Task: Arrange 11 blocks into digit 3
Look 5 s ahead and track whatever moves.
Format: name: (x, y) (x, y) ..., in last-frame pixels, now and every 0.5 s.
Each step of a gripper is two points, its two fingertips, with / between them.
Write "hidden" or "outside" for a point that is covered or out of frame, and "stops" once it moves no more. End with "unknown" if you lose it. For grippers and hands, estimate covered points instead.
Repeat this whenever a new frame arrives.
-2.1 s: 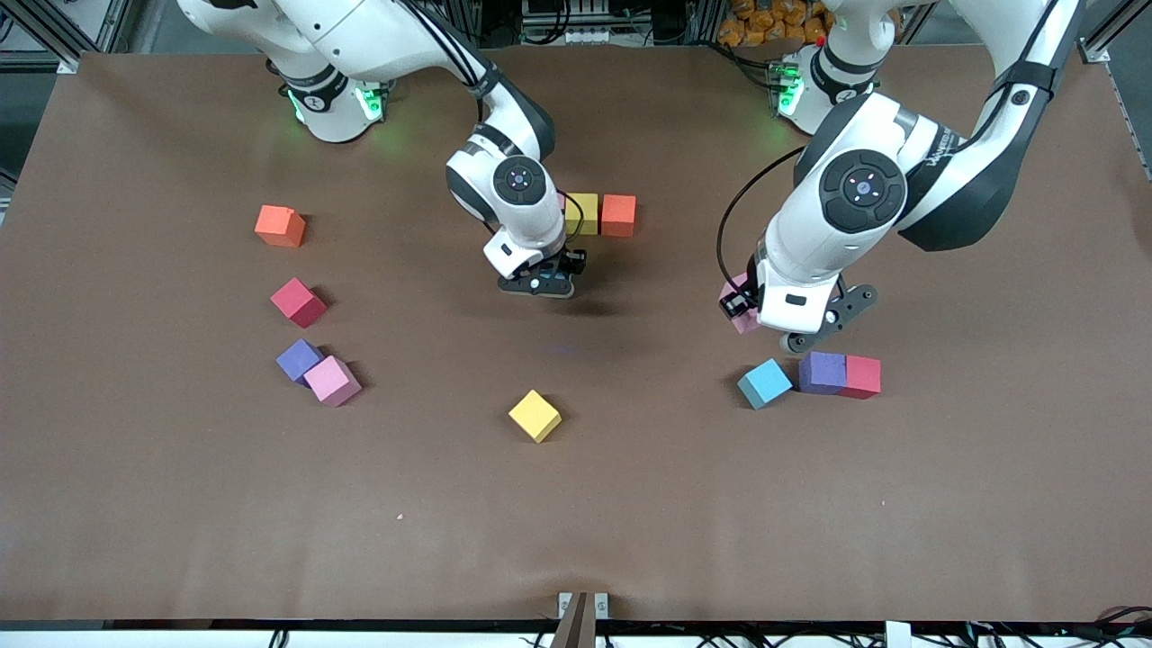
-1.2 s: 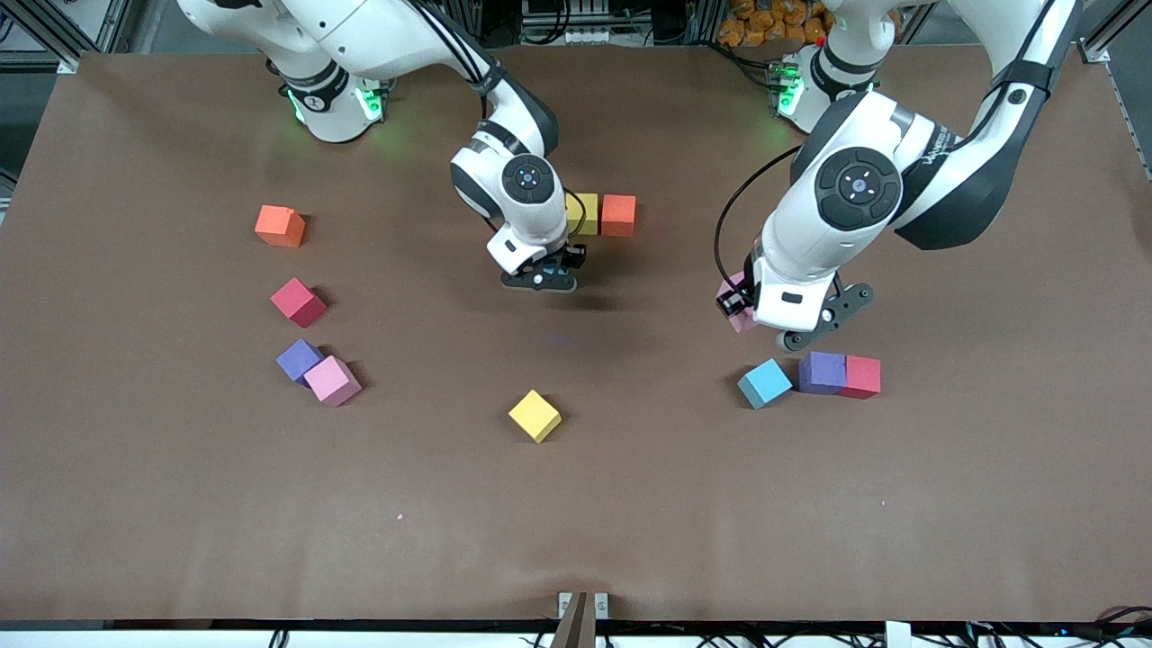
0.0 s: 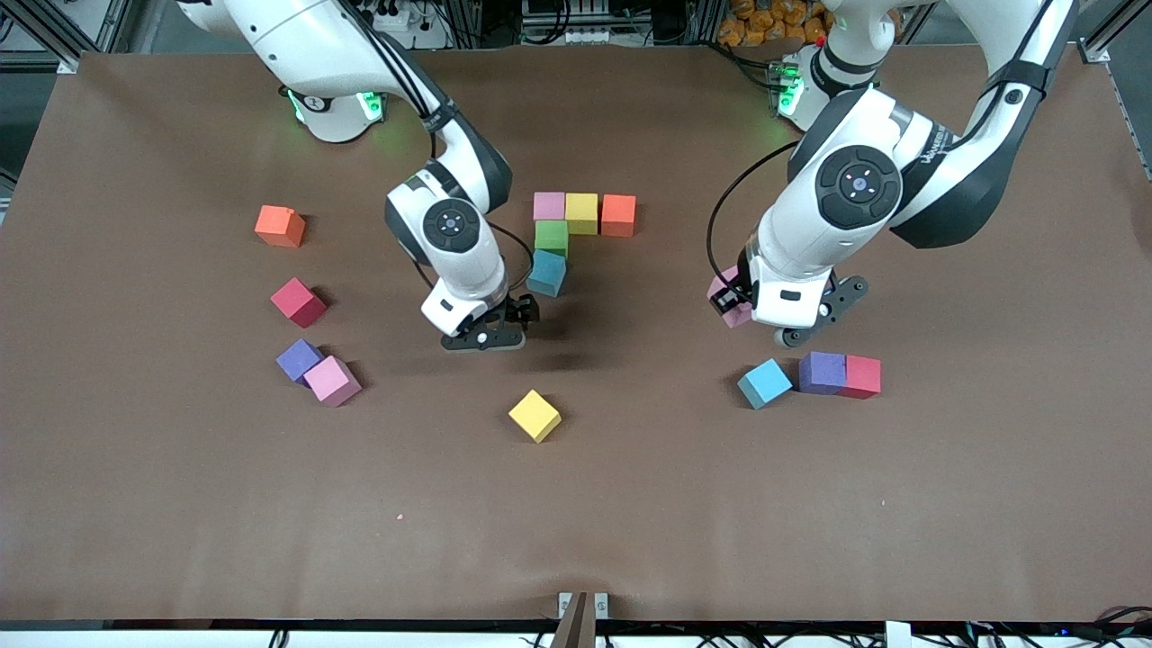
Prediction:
pink block: (731, 297) (698, 285) (654, 275) (617, 266) (606, 267) (603, 278) (597, 282) (589, 280) (582, 278) stops
pink block: (331, 380) (331, 380) (331, 380) (331, 380) (331, 380) hidden hidden hidden (439, 356) (481, 340) (503, 333)
robot's left gripper: (725, 304)/(752, 283) (689, 288)/(713, 265) (638, 279)/(655, 251) (618, 274)/(626, 245) (604, 281)/(608, 253) (608, 295)/(604, 268) (596, 298)/(590, 272) (588, 296)/(584, 270) (581, 291)/(577, 266) (579, 287)/(575, 262) (577, 287)/(573, 254)
robot's right gripper: (474, 330)/(523, 326) (385, 360)/(436, 347) (307, 394)/(352, 364) (304, 407)/(345, 375) (309, 401)/(348, 369) (321, 395)/(356, 367) (333, 396)/(357, 377) (388, 384)/(415, 369) (434, 362)/(462, 354) (468, 340)/(497, 338) (495, 330)/(523, 330)

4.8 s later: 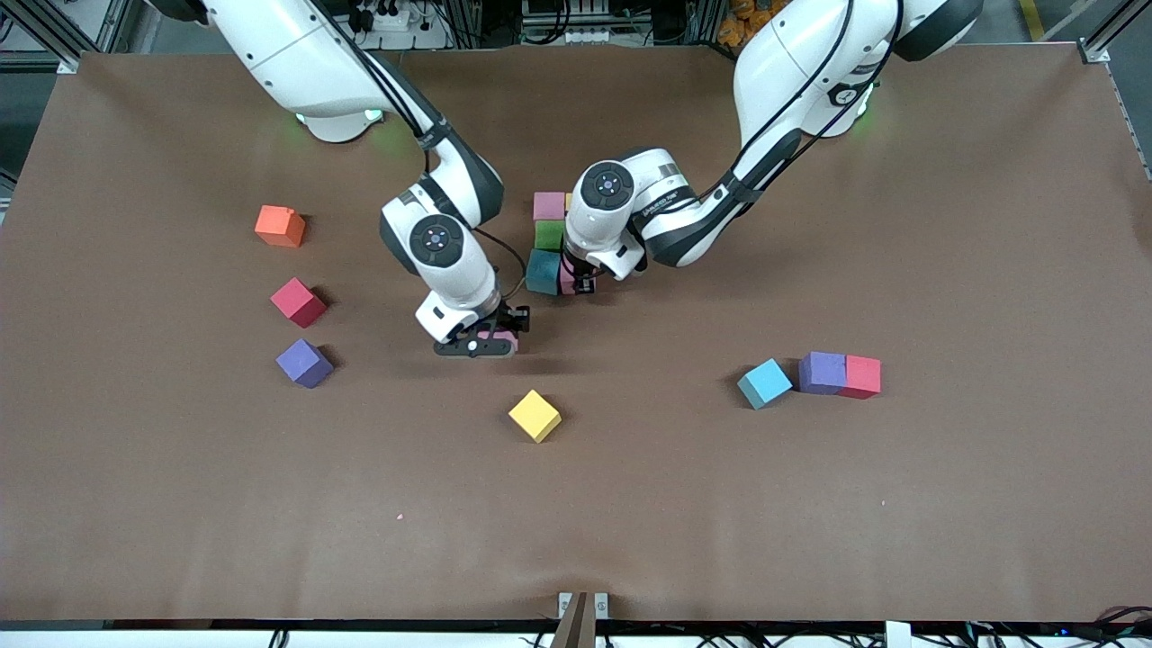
pink block: (499, 335) (511, 329) (521, 326) (529, 324) (533, 320) (534, 320) (536, 319) (539, 315) stops
robot's left gripper: (577, 286)/(574, 261) (575, 290)/(571, 248) (577, 296)/(576, 253) (618, 317)/(632, 273) (681, 357)/(711, 319) (717, 374)/(752, 340) (733, 379)/(769, 346) (749, 388)/(787, 359) stops
robot's right gripper: (485, 335)/(514, 335) (503, 328)/(531, 327) (509, 328)/(537, 329) (518, 326)/(545, 326) (523, 321)/(551, 322) (520, 323)/(548, 324) (518, 325)/(546, 325) (522, 321)/(549, 321) (524, 316)/(551, 317) stops

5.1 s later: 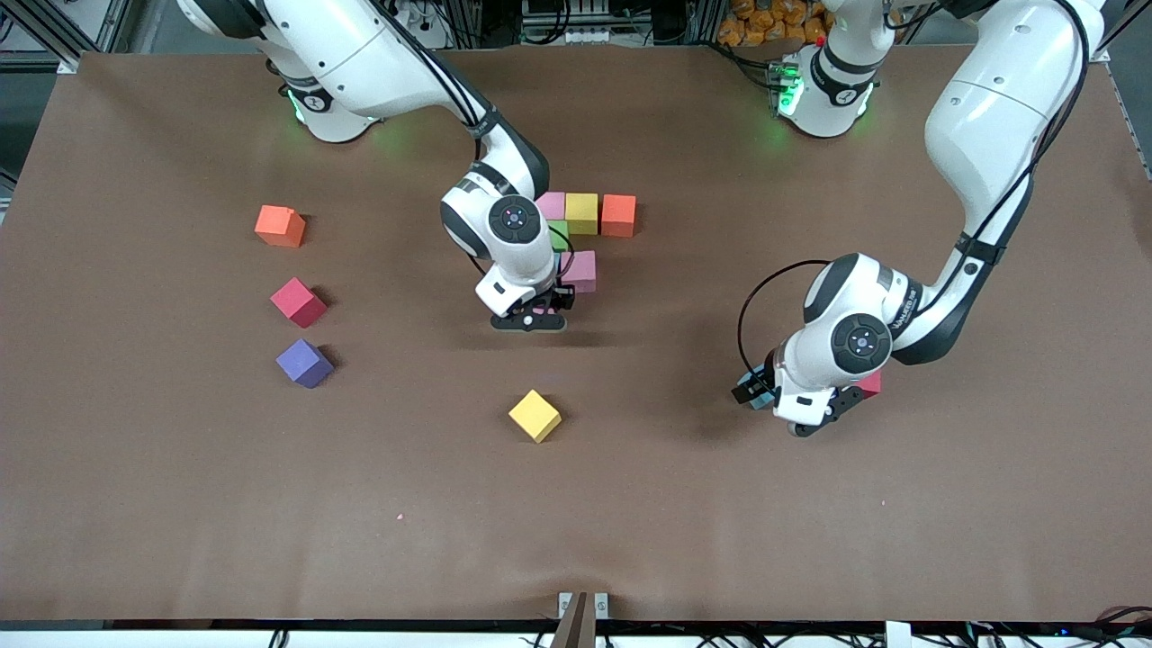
light blue block: (765, 383) (763, 383) (761, 382) (740, 361) (718, 340) (699, 321) (695, 317) (685, 314) (659, 301) (640, 289) (624, 278)
robot's left gripper: (744, 391)/(783, 366) (750, 391)/(788, 367) (752, 388)/(773, 370) (718, 372)/(733, 350) (696, 343)/(704, 318) (698, 335)/(699, 308) (694, 330)/(690, 303) (686, 328)/(681, 301) (658, 315)/(654, 288) (633, 300)/(631, 274) (616, 287)/(615, 262)
robot's right gripper: (526, 312)/(553, 312) (527, 311)/(554, 311) (529, 309)/(556, 309) (530, 308)/(557, 307) (532, 306)/(560, 305) (533, 306)/(560, 304) (523, 303)/(565, 301) (522, 308)/(567, 306) (475, 313)/(526, 314) (379, 337)/(433, 331) (290, 371)/(341, 350)

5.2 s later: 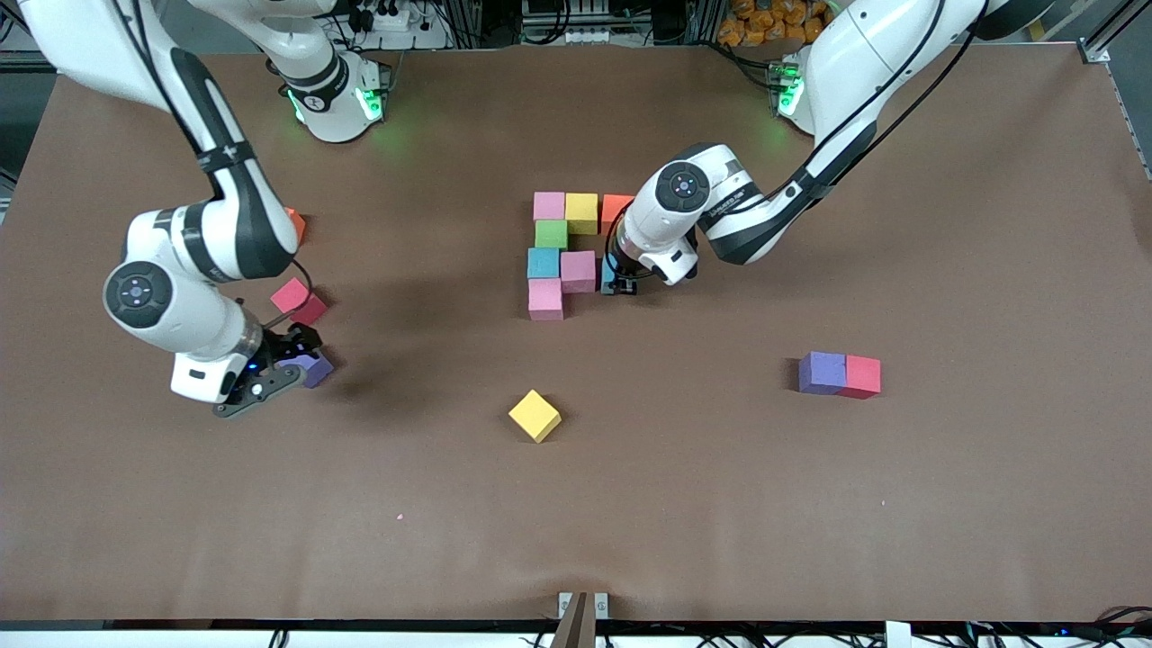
purple block: (304, 364) (304, 364) (304, 364) (305, 364) (306, 365) (307, 367) (332, 368) (408, 355) (467, 342) (509, 343) (528, 341)
robot's left gripper: (614, 286)/(613, 261) (611, 285)/(610, 261) (611, 286)/(610, 261) (610, 287)/(609, 262) (609, 289)/(608, 263) (609, 301)/(609, 258) (626, 319)/(628, 274) (666, 348)/(679, 302) (719, 368)/(734, 321) (780, 382)/(788, 332) (809, 387)/(810, 336)
robot's right gripper: (263, 380)/(313, 355) (281, 374)/(320, 344) (282, 381)/(318, 346) (285, 382)/(320, 347) (282, 380)/(316, 348) (292, 375)/(312, 357) (317, 376)/(339, 359) (389, 358)/(415, 348) (452, 340)/(479, 337) (507, 340)/(534, 340) (515, 335)/(541, 337)

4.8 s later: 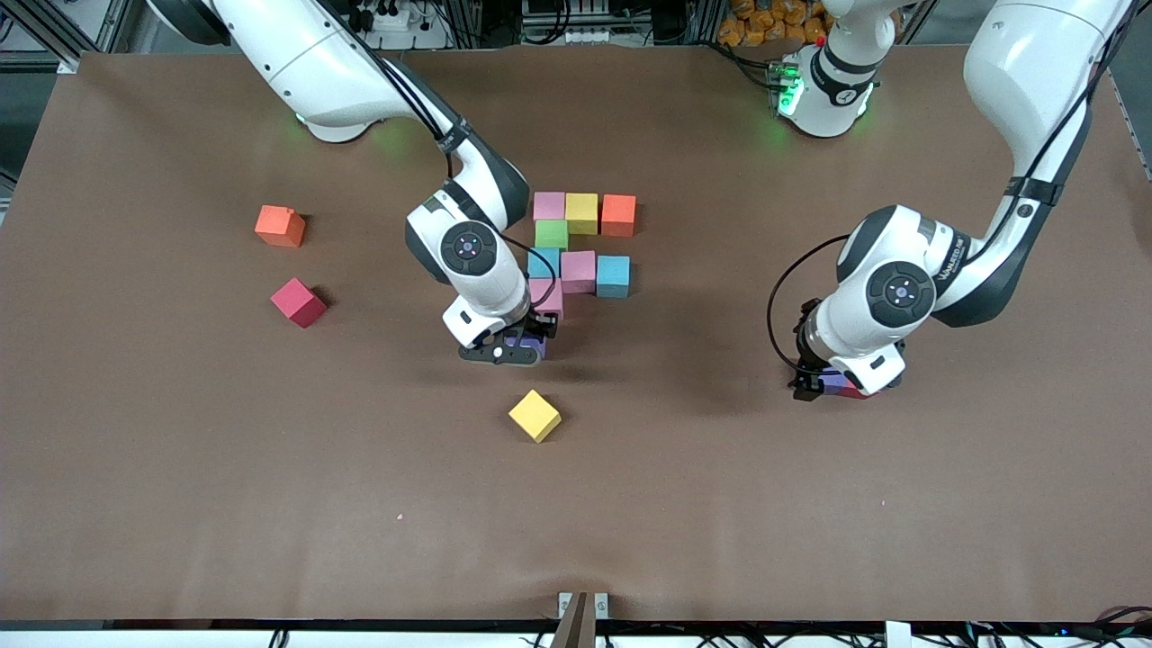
purple block: (526, 342) (533, 338) (540, 335) stops
purple block: (823, 373) (823, 373) (823, 373) (823, 373) (821, 373) (816, 373) (803, 374) (779, 378) (744, 376) (708, 374) (678, 371)
robot's left gripper: (796, 385)/(799, 334) (835, 388)/(832, 337) (842, 394)/(840, 344) (832, 394)/(832, 346) (826, 393)/(828, 346) (823, 385)/(824, 356) (800, 392)/(803, 364) (779, 394)/(783, 367) (747, 394)/(754, 366) (700, 390)/(708, 362) (673, 383)/(682, 355)
robot's right gripper: (513, 337)/(539, 339) (520, 336)/(546, 337) (531, 341)/(557, 342) (529, 332)/(554, 332) (530, 331)/(556, 330) (531, 331)/(557, 331) (533, 330)/(559, 329) (533, 330)/(559, 329) (522, 333)/(565, 332) (501, 343)/(552, 344) (392, 352)/(450, 353)

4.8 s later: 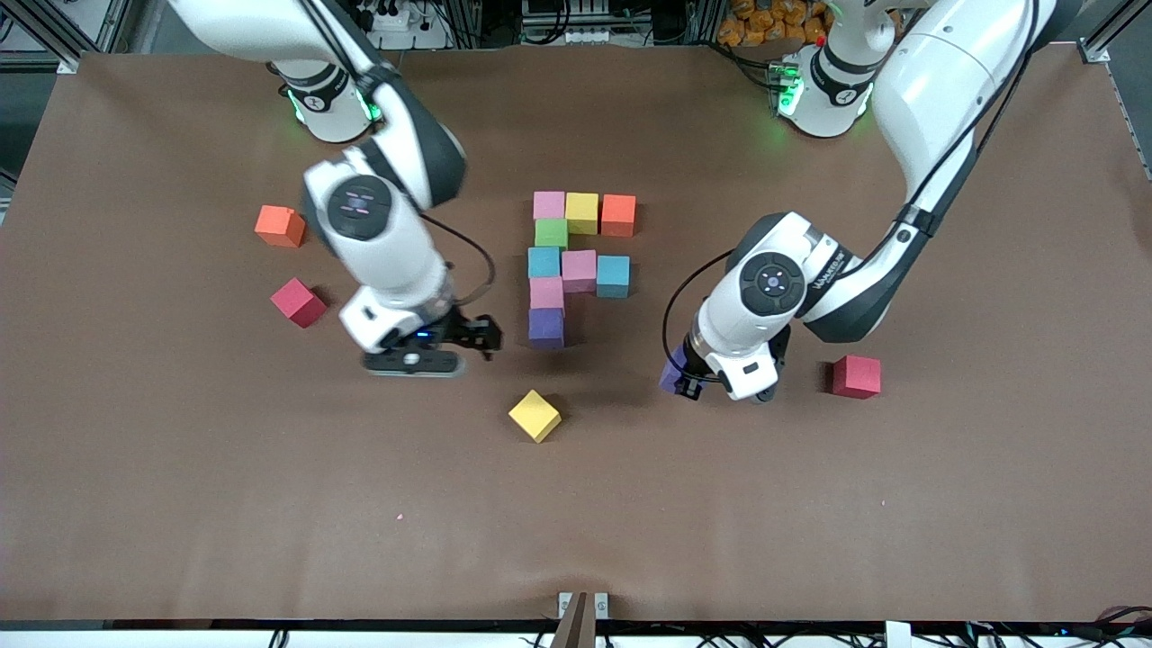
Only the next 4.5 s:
purple block: (684, 373) (667, 367) (650, 361) (630, 354) (616, 347) (600, 339) (590, 335) (587, 335) stops
robot's left gripper: (682, 386)/(691, 358) (659, 377)/(669, 350) (648, 372)/(659, 344) (631, 361)/(641, 334) (618, 357)/(622, 330) (601, 348)/(603, 321) (589, 347)/(590, 321) (584, 343)/(584, 316) stops
robot's right gripper: (435, 354)/(490, 355) (292, 338)/(352, 338) (161, 255)/(230, 254) (72, 219)/(150, 214) (31, 190)/(114, 186) (41, 206)/(121, 201) (69, 204)/(149, 196) (71, 203)/(151, 194) (69, 203)/(148, 195) (58, 203)/(138, 197)

